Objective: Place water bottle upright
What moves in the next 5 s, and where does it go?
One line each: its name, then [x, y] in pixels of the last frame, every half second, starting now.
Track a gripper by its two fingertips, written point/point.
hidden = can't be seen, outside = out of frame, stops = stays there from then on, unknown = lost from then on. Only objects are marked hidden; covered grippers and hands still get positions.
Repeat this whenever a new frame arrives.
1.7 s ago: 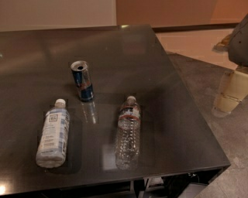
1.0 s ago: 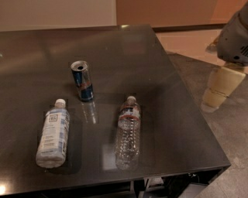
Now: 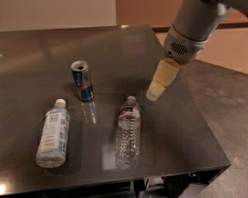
clear plastic water bottle: [128, 131] [128, 131] [128, 131] [128, 131] [128, 131] [128, 131] [128, 131] [128, 131] [128, 131] [128, 131] [134, 129]
robot gripper: [150, 98]/[170, 58] [134, 99]/[173, 61] [125, 99]/[174, 65] [121, 99]/[175, 67] [118, 99]/[173, 70] [112, 101]/[171, 75] [106, 105]/[168, 87] [101, 109]/[166, 97] [103, 114]/[162, 106] [109, 118]/[156, 112] [121, 120]/[146, 117]

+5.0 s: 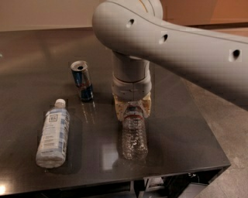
clear plastic water bottle: [134, 129] [131, 125] [127, 114] [123, 99] [121, 89] [117, 85] [115, 84] [114, 85] [114, 89] [116, 90] [118, 91]
robot gripper: [121, 120]/[146, 117] [117, 118]/[140, 114] [112, 109]/[133, 101] [106, 97]/[126, 85] [103, 89]/[119, 76] [99, 84]/[113, 73] [97, 83]/[110, 72] [96, 83]/[109, 73] [97, 84]/[110, 74] [102, 84]/[115, 74] [107, 85]/[121, 75]

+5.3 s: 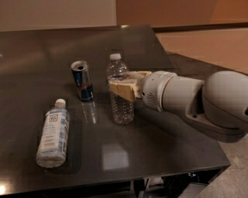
clear plastic water bottle: [120, 90] [124, 90] [126, 90] [127, 88] [127, 84] [126, 80] [127, 80] [130, 80] [131, 81] [132, 81] [133, 82]
robot gripper: [110, 85]/[126, 75] [114, 84]/[131, 75] [116, 85]/[134, 75] [117, 84]/[135, 74] [116, 81]/[134, 69] [116, 80]/[134, 66] [118, 80]/[137, 66] [121, 80]/[139, 66] [123, 80]/[141, 68] [124, 80]/[143, 69] [125, 81]/[144, 70]

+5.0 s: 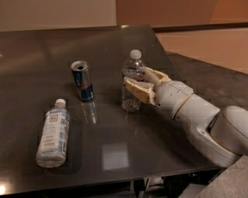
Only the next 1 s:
robot gripper: [125, 81]/[144, 70] [125, 84]/[151, 67] [116, 98]/[164, 62]

